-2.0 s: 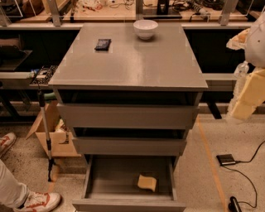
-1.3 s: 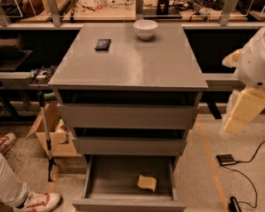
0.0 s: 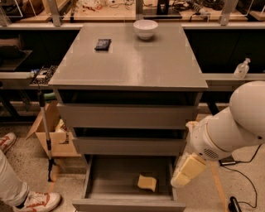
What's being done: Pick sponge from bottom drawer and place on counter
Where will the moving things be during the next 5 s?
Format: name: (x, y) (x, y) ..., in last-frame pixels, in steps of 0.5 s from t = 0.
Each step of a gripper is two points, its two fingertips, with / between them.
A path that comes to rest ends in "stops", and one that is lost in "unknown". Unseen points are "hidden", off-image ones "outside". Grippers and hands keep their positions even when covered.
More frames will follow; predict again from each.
robot gripper: (174, 185)/(187, 125) (169, 188)/(185, 137) (162, 194)/(181, 152) (155, 195)/(175, 158) (153, 196)/(173, 160) (154, 198)/(171, 163) (156, 200)/(172, 167) (155, 199)/(172, 170) (153, 199)/(171, 173) (150, 198)/(166, 171) (145, 197)/(160, 169)

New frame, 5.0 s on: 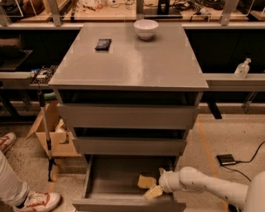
robot gripper: (145, 197)/(160, 169) (141, 194)/(156, 166) (138, 190)/(154, 163) (137, 191)/(153, 164) (138, 190)/(153, 164) (140, 192)/(154, 167) (140, 194)/(154, 169) (141, 194)/(154, 172) (143, 190)/(152, 175) (143, 190)/(150, 177) (142, 188)/(148, 176)

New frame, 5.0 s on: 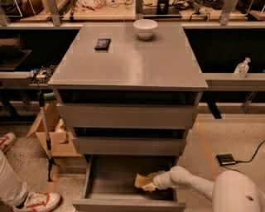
yellow sponge: (144, 182) (144, 178) (144, 178) (144, 179) (147, 178) (148, 173) (146, 166) (147, 165) (154, 157) (163, 147) (172, 136)
robot gripper: (142, 188)/(148, 176) (143, 184)/(147, 171) (143, 185)/(146, 170) (144, 186)/(145, 171) (147, 186)/(147, 170) (148, 180)/(148, 163) (147, 174)/(147, 156) (148, 172)/(148, 154) (154, 165)/(154, 147) (163, 156)/(164, 136) (172, 146)/(173, 125)

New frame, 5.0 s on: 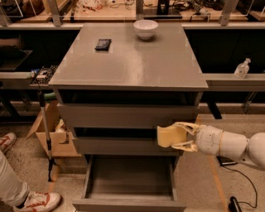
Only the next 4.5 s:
yellow sponge: (172, 136) (173, 132) (176, 118) (179, 103) (176, 89) (171, 80) (164, 75) (158, 72) (152, 70) (149, 68)
robot gripper: (172, 146)/(173, 125) (173, 141)/(174, 121) (176, 128)/(178, 107) (180, 112)/(180, 90) (178, 98)/(177, 76) (174, 89)/(169, 67) (169, 82)/(160, 63) (164, 79)/(151, 62) (159, 75)/(146, 60) (156, 73)/(143, 58)

